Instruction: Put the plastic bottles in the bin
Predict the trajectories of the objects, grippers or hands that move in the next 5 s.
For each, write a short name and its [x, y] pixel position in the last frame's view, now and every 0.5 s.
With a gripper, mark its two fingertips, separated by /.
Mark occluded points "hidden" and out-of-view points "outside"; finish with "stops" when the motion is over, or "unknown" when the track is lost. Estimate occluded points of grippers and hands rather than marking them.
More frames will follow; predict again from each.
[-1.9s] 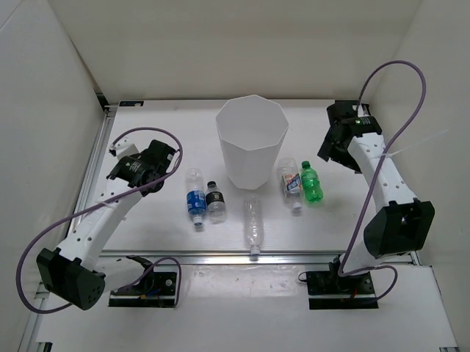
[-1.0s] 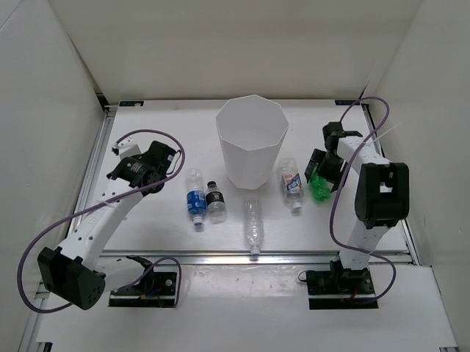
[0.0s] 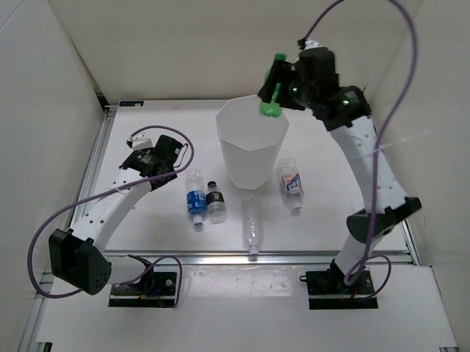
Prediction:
green bottle: [275, 86] [254, 143] [248, 160] [248, 160] [248, 160] [248, 160] [248, 160] [248, 160] [248, 160] hidden hidden
blue-label bottle: [195, 197] [195, 197] [195, 197] [192, 195] [190, 97] [228, 123] [260, 153] stops
orange-and-blue-label bottle: [291, 184] [291, 184] [291, 184] [291, 184] [291, 184] [291, 184] [292, 183] [298, 180] [303, 167] [267, 145] [257, 146]
robot's left gripper: [137, 189]/[161, 178] [165, 184]/[189, 178] [178, 188]/[201, 183] [183, 189]/[194, 187] [171, 79]/[185, 72] [230, 105]/[257, 105] [149, 121]/[177, 107] [152, 175]/[177, 163] [159, 187]/[183, 174] [178, 188]/[200, 177] [193, 189]/[214, 180]
robot's right gripper: [260, 93]/[283, 98] [264, 109]/[292, 113] [272, 102]/[300, 108] [280, 103]/[308, 109] [282, 106]/[310, 112] [299, 120]/[324, 132] [294, 167]/[316, 181] [285, 180]/[303, 190] [303, 150]/[317, 158] [251, 89]/[273, 91] [258, 102]/[287, 105]

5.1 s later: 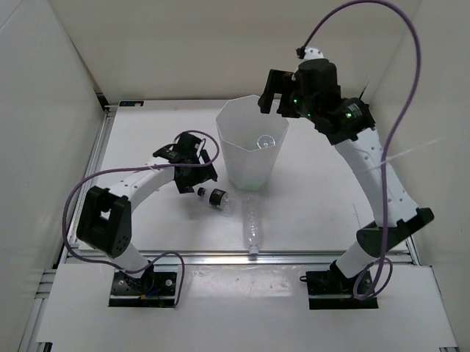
small black-label bottle: [217, 199] [210, 195] [199, 163] [188, 97] [252, 127] [249, 139] stops
clear unlabelled bottle: [252, 224] [251, 224] [251, 224] [251, 224] [251, 224] [251, 224] [250, 224] [256, 222] [267, 170] [249, 121] [233, 135]
robot's left gripper: [194, 190]/[215, 180] [205, 203]/[223, 195] [192, 172]/[204, 164] [173, 95]/[187, 84] [243, 114]/[261, 112] [140, 127]/[166, 111] [132, 182]/[155, 166] [128, 192]/[151, 176] [134, 200]/[154, 182] [139, 188]/[161, 173] [135, 183]/[157, 168]
robot's right gripper: [260, 101]/[289, 104] [272, 113]/[301, 116] [281, 119]/[310, 123] [285, 126]/[314, 131] [302, 139]/[328, 150] [281, 198]/[301, 206] [246, 214]/[268, 216] [245, 213]/[259, 216] [266, 157]/[280, 161] [246, 86]/[268, 87] [268, 89]/[301, 93]

